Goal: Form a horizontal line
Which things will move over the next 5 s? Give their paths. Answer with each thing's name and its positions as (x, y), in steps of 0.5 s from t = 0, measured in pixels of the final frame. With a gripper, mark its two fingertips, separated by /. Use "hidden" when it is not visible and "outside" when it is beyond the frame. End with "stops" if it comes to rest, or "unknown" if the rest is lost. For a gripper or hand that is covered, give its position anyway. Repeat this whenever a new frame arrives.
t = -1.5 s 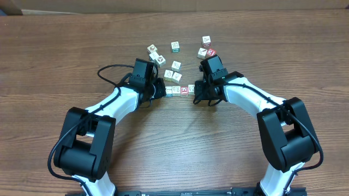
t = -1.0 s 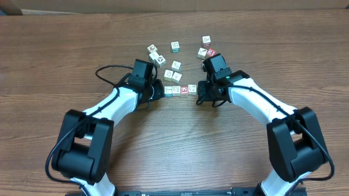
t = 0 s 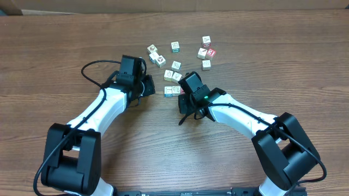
robot's left gripper: (148, 86)/(148, 86) (143, 80)/(143, 80) (143, 80)/(143, 80) (143, 80)/(143, 80) (143, 80)/(143, 80) (143, 80)/(143, 80) (143, 82)/(143, 82) (153, 85)/(153, 85) (158, 86)/(158, 86) (158, 94)/(158, 94) (162, 98)/(163, 98)
robot's right gripper: (187, 102)/(187, 102) (186, 100)/(186, 100) (186, 99)/(186, 99) (186, 100)/(186, 100) (185, 97)/(185, 97) (185, 97)/(185, 97) (187, 87)/(187, 87) (208, 80)/(208, 80) (205, 86)/(205, 86) (190, 95)/(190, 95) (184, 98)/(184, 98)

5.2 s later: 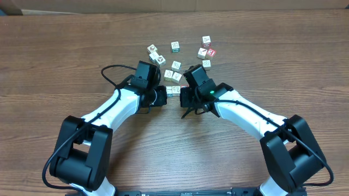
robot's left gripper: (163, 99)/(163, 99) (167, 99)/(167, 99) (166, 98)/(166, 98) (168, 97)/(168, 97) (168, 100)/(169, 100) (169, 99)/(169, 99) (169, 98)/(169, 98) (170, 98)/(170, 98) (175, 101)/(175, 101) (177, 99)/(177, 99) (176, 98)/(176, 98)
robot's right gripper: (186, 97)/(186, 97) (204, 80)/(204, 80) stops

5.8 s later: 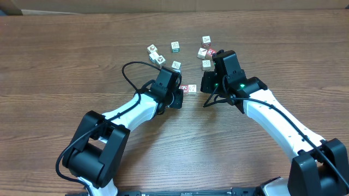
robot's left gripper: (177, 96)/(177, 96) (175, 99)/(175, 99) (158, 77)/(158, 77) (141, 116)/(141, 116) (135, 130)/(159, 138) (129, 136)/(158, 145) (109, 142)/(140, 147) (81, 122)/(117, 127) (70, 122)/(110, 126) (91, 112)/(124, 118) (98, 112)/(129, 117)
robot's right gripper: (206, 81)/(206, 81) (206, 81)/(206, 81) (216, 88)/(216, 88) (232, 114)/(232, 114) (223, 137)/(248, 130) stops

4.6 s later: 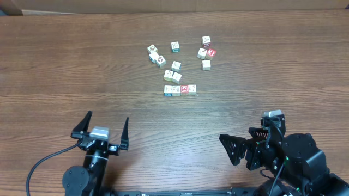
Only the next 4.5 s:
robot's left gripper: (92, 112)/(125, 118) (99, 112)/(129, 117) (102, 113)/(131, 118) stops
robot's right gripper: (223, 137)/(248, 130) (223, 137)/(248, 130) (223, 137)/(248, 130) (223, 137)/(248, 130) (224, 137)/(250, 129) (231, 132)/(260, 124) (233, 121)/(261, 116) (230, 122)/(256, 116) stops

